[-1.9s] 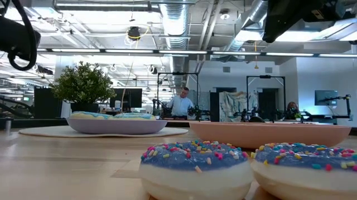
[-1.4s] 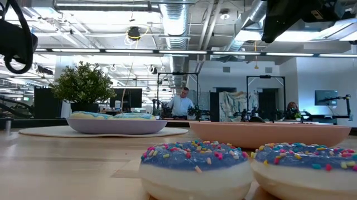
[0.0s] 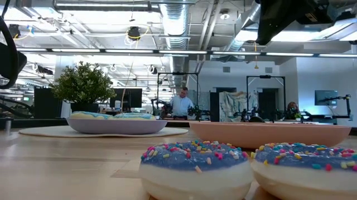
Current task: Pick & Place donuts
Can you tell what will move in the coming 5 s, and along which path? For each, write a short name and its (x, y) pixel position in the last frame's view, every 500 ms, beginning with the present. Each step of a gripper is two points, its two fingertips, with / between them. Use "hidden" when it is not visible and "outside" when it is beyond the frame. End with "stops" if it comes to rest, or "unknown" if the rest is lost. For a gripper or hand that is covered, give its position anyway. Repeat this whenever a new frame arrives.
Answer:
teal-frosted donut: hidden hidden (76, 76) (193, 73) (230, 102) hidden hidden hidden hidden hidden hidden
robot's left gripper: outside outside (74, 92)/(88, 76) (224, 53)/(249, 28) (223, 125)/(253, 120) (211, 130)/(241, 128) (204, 125)/(240, 122) (213, 78)/(241, 69) (225, 68)/(227, 67) (298, 37)/(299, 37) (303, 35)/(303, 35)
robot's right gripper: (261, 46)/(261, 46) (273, 43)/(273, 43) (319, 44)/(319, 44) (322, 58)/(322, 58) (324, 55)/(324, 55) (327, 57)/(327, 57) (327, 57)/(327, 57) (328, 54)/(328, 54) (329, 54)/(329, 54) (323, 56)/(323, 56) (355, 83)/(355, 83)

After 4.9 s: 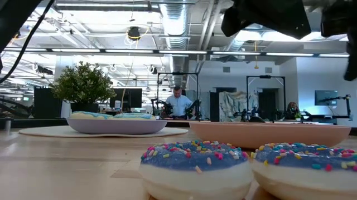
yellow glazed donut: hidden hidden hidden hidden hidden hidden hidden hidden (349, 20) (242, 24) (141, 44)
robot's left gripper: (307, 34)/(307, 34) (254, 41)/(254, 41) (163, 46)/(163, 46) (100, 28)/(100, 28) (91, 15)/(91, 15) (91, 16)/(91, 16) (92, 17)/(92, 17) (91, 21)/(91, 21) (88, 25)/(88, 25) (88, 17)/(88, 17) (86, 19)/(86, 19)
robot's right gripper: (345, 79)/(345, 79) outside outside outside outside outside outside outside outside (247, 35)/(255, 46) (147, 46)/(153, 53)

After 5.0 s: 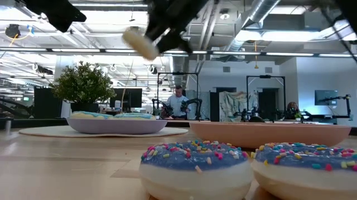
yellow glazed donut: (141, 44) (118, 91) (117, 97) (116, 103) (115, 107) stops
robot's left gripper: (86, 19)/(86, 19) (87, 21)/(87, 21) (85, 23)/(85, 23) (83, 21)/(83, 21) (82, 21)/(82, 21) (80, 18)/(80, 18) (77, 10)/(77, 10) (98, 16)/(98, 16) (112, 22)/(112, 22) (103, 13)/(103, 13) (72, 26)/(72, 26)
robot's right gripper: (147, 46)/(153, 53) (124, 92)/(132, 96) (125, 101)/(133, 104) (122, 100)/(136, 106) (135, 72)/(148, 80) (159, 43)/(170, 54) (164, 26)/(177, 39) (206, 46)/(211, 56) (314, 49)/(313, 68) outside outside

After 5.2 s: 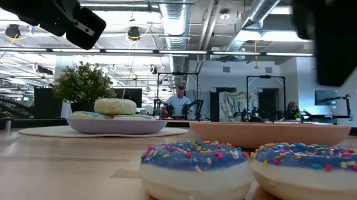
blue sprinkled donut: (313, 173) (313, 173) (313, 173) (313, 173) (313, 173) (313, 173) (313, 173) (312, 173) (310, 172) (308, 171) (307, 146)
robot's left gripper: (72, 26)/(72, 26) (74, 30)/(74, 30) (79, 35)/(79, 35) (84, 37)/(84, 37) (89, 39)/(89, 39) (89, 39)/(89, 39) (86, 38)/(86, 38) stops
robot's right gripper: (350, 34)/(330, 88) (356, 77)/(292, 101) (351, 102)/(265, 118) outside/(258, 159) outside/(258, 170) outside/(273, 167) outside/(269, 163) (345, 189)/(263, 160) (344, 188)/(263, 160) (325, 180)/(269, 161) (300, 93)/(267, 102)

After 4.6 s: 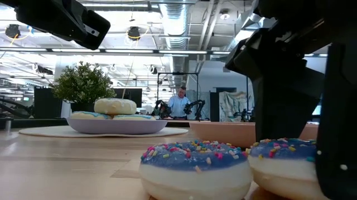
blue sprinkled donut: (308, 171) (307, 140) (305, 109) (312, 104) (308, 113) hidden hidden hidden hidden hidden hidden
robot's left gripper: (86, 38)/(86, 38) (86, 37)/(86, 37) (97, 28)/(97, 28) (122, 29)/(122, 29) (126, 32)/(126, 32) (126, 32)/(125, 32) (126, 31)/(126, 31) (129, 34)/(129, 34) (142, 27)/(139, 11) (186, 9)/outside (203, 14)/outside
robot's right gripper: (319, 178)/(269, 161) (301, 72)/(270, 84) (279, 74)/(273, 73) (314, 107)/(304, 108) (307, 123)/(292, 124) (290, 112)/(280, 120) (282, 60)/(282, 79) (293, 48)/(292, 54) (318, 64)/(317, 65) (299, 67)/(299, 67) (287, 64)/(287, 64)

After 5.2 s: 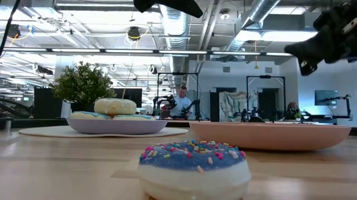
blue sprinkled donut: (194, 172) (194, 172) (194, 172) (194, 172) (194, 172) (197, 167) (213, 142) (229, 117) (244, 99) (258, 106) (271, 113)
robot's left gripper: (203, 14)/outside (199, 15)/outside (189, 49)/(203, 30) (177, 66)/(171, 49) (182, 97)/(168, 87) (225, 141)/(206, 191) (205, 164)/outside (204, 166)/outside (242, 98)/(258, 98) (272, 105)/(291, 104) (265, 118)/(280, 120)
robot's right gripper: (284, 55)/(284, 55) (291, 64)/(291, 64) stops

